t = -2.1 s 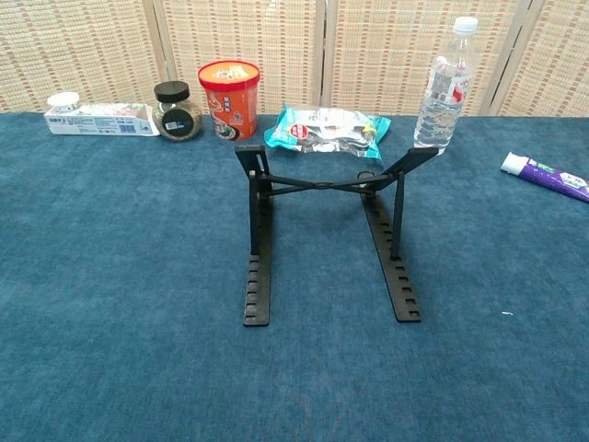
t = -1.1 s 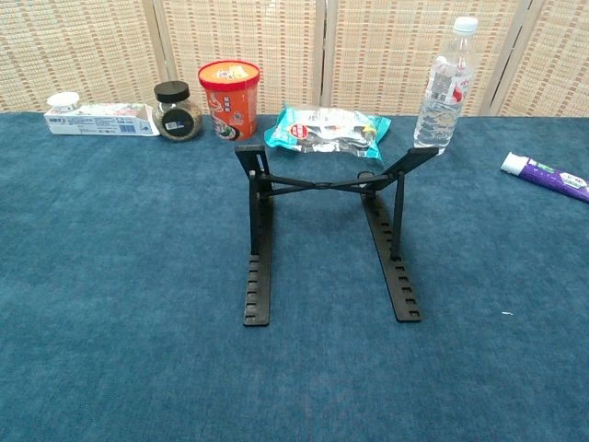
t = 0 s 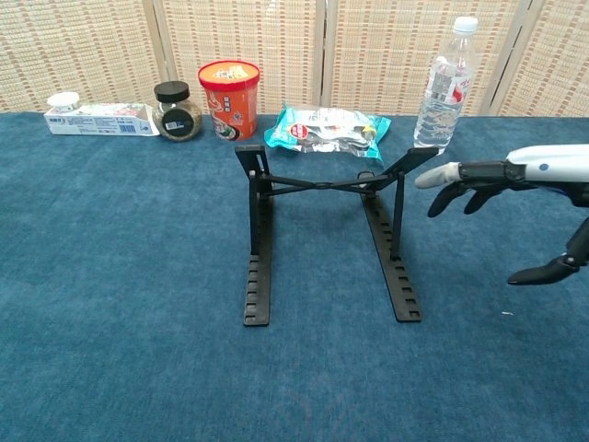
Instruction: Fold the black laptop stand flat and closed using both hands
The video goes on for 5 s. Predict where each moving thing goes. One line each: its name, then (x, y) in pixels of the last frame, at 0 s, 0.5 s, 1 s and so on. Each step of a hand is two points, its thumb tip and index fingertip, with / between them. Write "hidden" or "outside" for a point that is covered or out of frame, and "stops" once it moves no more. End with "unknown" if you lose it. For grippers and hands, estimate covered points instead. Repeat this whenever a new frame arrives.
black folding laptop stand: (328, 224) (326, 206) (324, 185) (324, 178) stops
right hand: (509, 281)/(417, 182) (423, 225)/(356, 135) (385, 169)/(342, 87) (382, 141)/(350, 66) (410, 136)/(375, 57) (487, 142)/(448, 64) (474, 148)/(446, 76) (420, 149)/(406, 83) (389, 145)/(384, 85) (383, 142)/(377, 87) (380, 141)/(372, 86)

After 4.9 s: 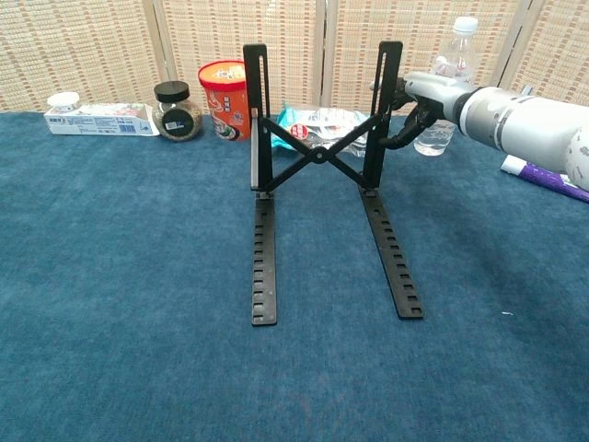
right hand: (379, 142)/(371, 87) (383, 140)/(377, 85) (388, 140)/(382, 83) (419, 135)/(402, 71) (465, 129)/(422, 56) (378, 159)/(322, 80) (251, 184)/(205, 109) (220, 195)/(193, 131) (215, 193)/(200, 135) (217, 188)/(205, 132) (228, 164)/(207, 99)

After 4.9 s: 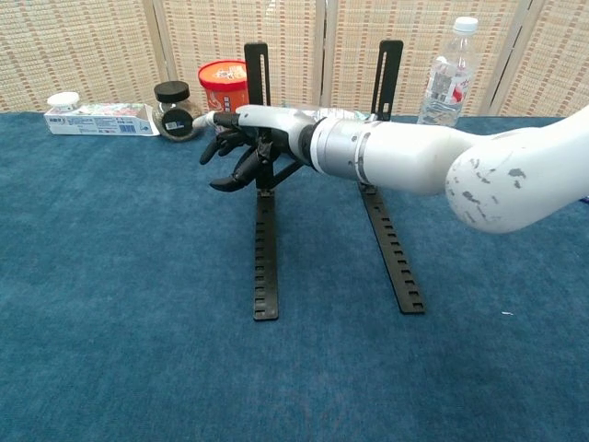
black folding laptop stand: (325, 173) (325, 173) (325, 173) (325, 173) (326, 204) (329, 243) (329, 243) (329, 243) (329, 243) (320, 243) (278, 243)
left hand: outside outside outside outside outside outside outside (0, 182)/(37, 127) (0, 186)/(20, 128) outside outside
right hand: (211, 184)/(194, 124) (297, 83)/(258, 0) (379, 61)/(343, 0) (392, 75)/(370, 7) (402, 100)/(371, 10) (454, 107)/(406, 5) (492, 150)/(422, 30) (487, 216)/(398, 120) (432, 230)/(355, 155) (389, 233)/(319, 163) (351, 238)/(280, 168)

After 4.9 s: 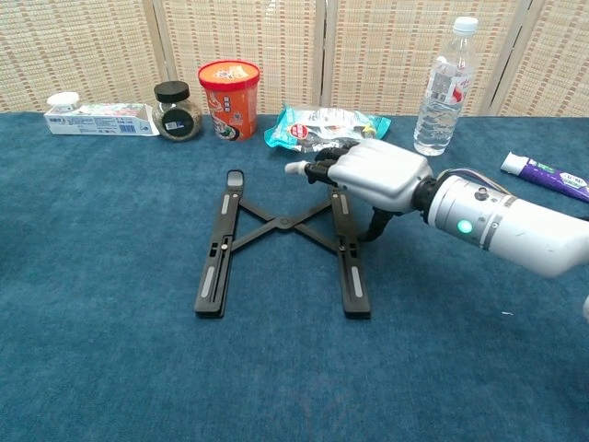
black folding laptop stand: (284, 243) (250, 240) stops
left hand: outside outside (0, 180)/(29, 122) (105, 190)/(142, 138) (143, 205)/(177, 153) (169, 217)/(201, 165) (173, 222)/(203, 172) (174, 225)/(202, 175) (174, 225)/(201, 176) (174, 227)/(200, 179) (179, 227)/(206, 181)
right hand: (357, 238)/(286, 168) (327, 239)/(256, 165) (349, 221)/(268, 121) (385, 239)/(285, 142) (361, 257)/(262, 176) (347, 271)/(248, 199) (348, 273)/(250, 205) (342, 271)/(247, 207) (330, 272)/(234, 211) (324, 273)/(227, 214) (316, 271)/(219, 213)

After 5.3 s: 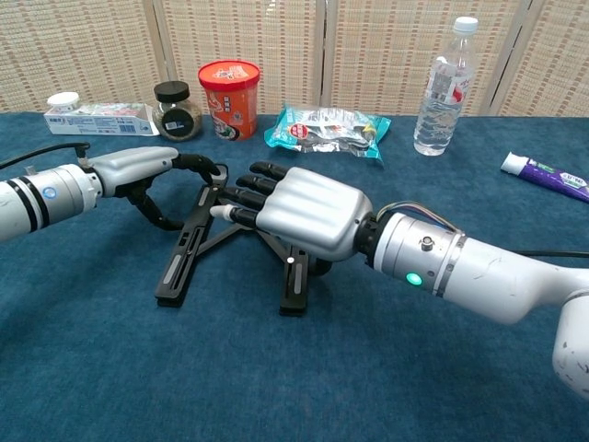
black folding laptop stand: (246, 238) (243, 239) (239, 243) (238, 245) (238, 245) (238, 245) (237, 245) (233, 243) (227, 242) stops
left hand: (184, 227)/(211, 182) (186, 229)/(215, 187) (185, 232)/(216, 186) (156, 223)/(184, 172) (96, 200)/(120, 148) (52, 189)/(73, 135) (34, 185)/(53, 131) (27, 185)/(46, 131) (23, 187)/(43, 134) stops
right hand: (309, 270)/(211, 211) (298, 266)/(199, 210) (290, 263)/(188, 205) (295, 263)/(187, 208) (305, 267)/(182, 223) (307, 270)/(189, 247) (292, 275)/(179, 260) (279, 275)/(167, 259) (267, 278)/(159, 257) (257, 278)/(150, 253) (255, 274)/(167, 255)

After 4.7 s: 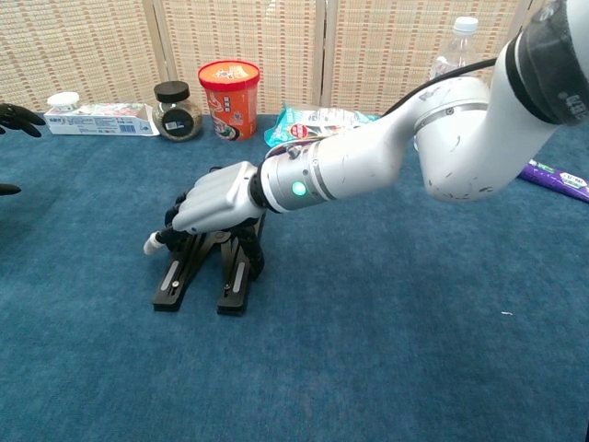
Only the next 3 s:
black folding laptop stand: (221, 241) (228, 239) (237, 239) stops
right hand: (253, 277)/(146, 250) (256, 273)/(181, 259) (258, 272)/(207, 259) (255, 259)/(147, 225) (307, 213)/(215, 145) (532, 181)/(465, 69) outside

